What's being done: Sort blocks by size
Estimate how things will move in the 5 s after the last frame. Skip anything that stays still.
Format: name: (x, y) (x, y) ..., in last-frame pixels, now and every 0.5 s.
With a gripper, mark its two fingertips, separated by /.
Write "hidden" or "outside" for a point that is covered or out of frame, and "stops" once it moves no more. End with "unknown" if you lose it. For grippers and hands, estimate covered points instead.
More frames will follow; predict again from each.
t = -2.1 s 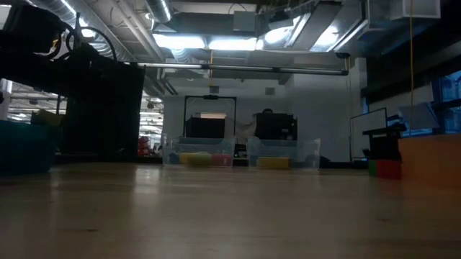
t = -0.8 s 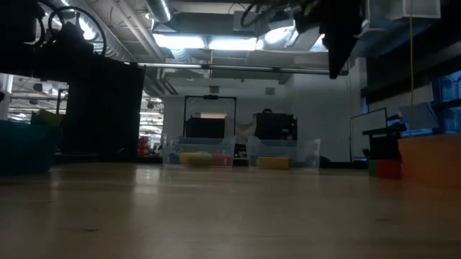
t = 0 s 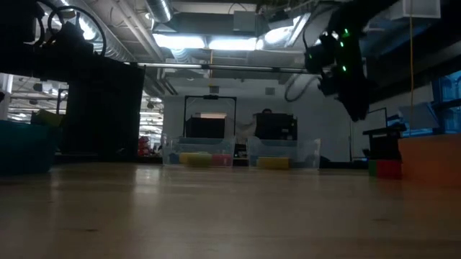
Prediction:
red block: hidden hidden hidden hidden hidden hidden (389, 159) (394, 132) (394, 119) (408, 114) (424, 109)
robot's right gripper: (357, 119)/(363, 117) (372, 150)/(381, 148) (372, 157)/(381, 154) (367, 160)/(381, 155) (372, 168)/(385, 163) (374, 166)/(382, 163) (386, 152)/(394, 151) (394, 128)/(406, 129) (392, 114)/(402, 118) (408, 111)/(412, 112) (432, 107)/(428, 109)

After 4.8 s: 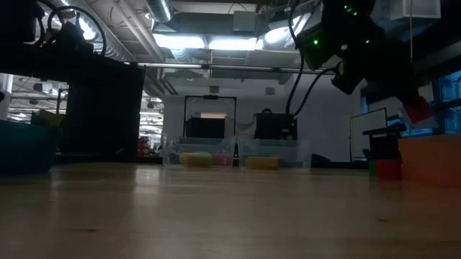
red block: (418, 110) (434, 109) hidden hidden hidden hidden hidden hidden hidden hidden hidden
green block: (378, 168) (378, 168) (378, 168) (378, 168) (378, 168) (378, 168) (378, 168) (377, 167) (377, 166) (366, 167) (363, 168)
robot's right gripper: (422, 107)/(422, 109) (441, 107)/(435, 107) (436, 110)/(432, 107) (375, 122)/(385, 117) (354, 125)/(366, 119) (350, 125)/(362, 120) (367, 133)/(382, 127) (373, 164)/(388, 158) (368, 169)/(384, 164) (355, 167)/(367, 164) (356, 165)/(356, 165)

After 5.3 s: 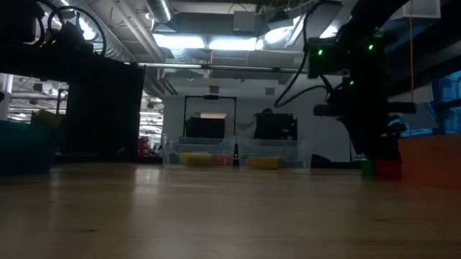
green block: (372, 168) (372, 168) (371, 168) (370, 162) (386, 127) hidden hidden hidden hidden hidden hidden
robot's right gripper: (359, 154)/(366, 154) (359, 161)/(380, 160) (359, 166)/(381, 165) (365, 163)/(378, 163) (370, 124)/(384, 123) (416, 101)/(436, 96) (361, 106)/(379, 105) (365, 132)/(382, 130) (364, 142)/(383, 139) (365, 143)/(387, 139) (377, 152)/(397, 146)

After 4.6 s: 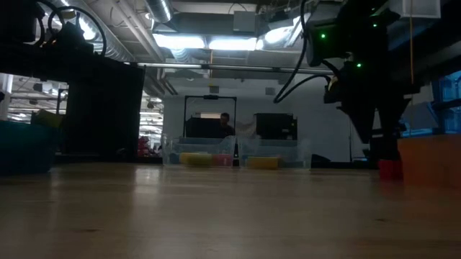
red block: (392, 169) (392, 169) (393, 170) (390, 166) (384, 164) (365, 168) (353, 171) (353, 171) (353, 171) (354, 170) (356, 165)
robot's right gripper: (366, 143)/(388, 138) (377, 157)/(396, 152) (378, 171)/(397, 166) (376, 171)/(389, 169) (372, 159)/(383, 158) (362, 135)/(364, 135) (340, 135)/(352, 138) (333, 153)/(356, 159) (334, 166)/(357, 171) (338, 176)/(357, 178) (335, 168)/(349, 171)

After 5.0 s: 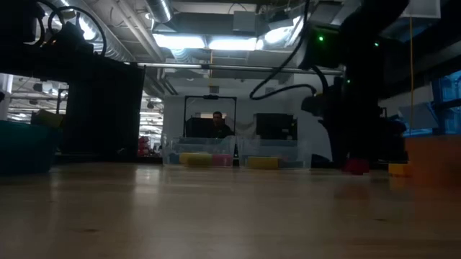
red block: (356, 165) (365, 128) (416, 91) hidden hidden hidden hidden hidden hidden hidden hidden
robot's right gripper: (335, 168)/(349, 171) (344, 134)/(359, 138) (398, 98)/(417, 107) outside outside (434, 86)/(458, 86) (398, 98)/(421, 97) (393, 128)/(414, 128) (392, 151)/(413, 153) (391, 152)/(413, 153) (386, 161)/(426, 165)

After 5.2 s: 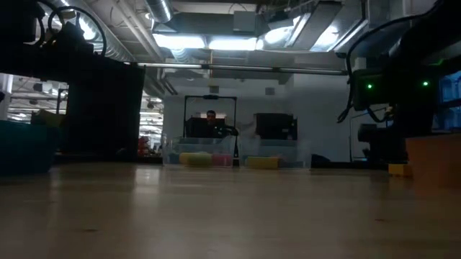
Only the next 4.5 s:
robot's right gripper: (388, 168)/(429, 174) (389, 168)/(423, 173) (396, 169)/(413, 172) (391, 154)/(406, 155) (398, 150)/(403, 151) (395, 159)/(411, 160) (390, 157)/(406, 158) (386, 156)/(413, 159) (387, 162)/(415, 166) (386, 161)/(414, 166)

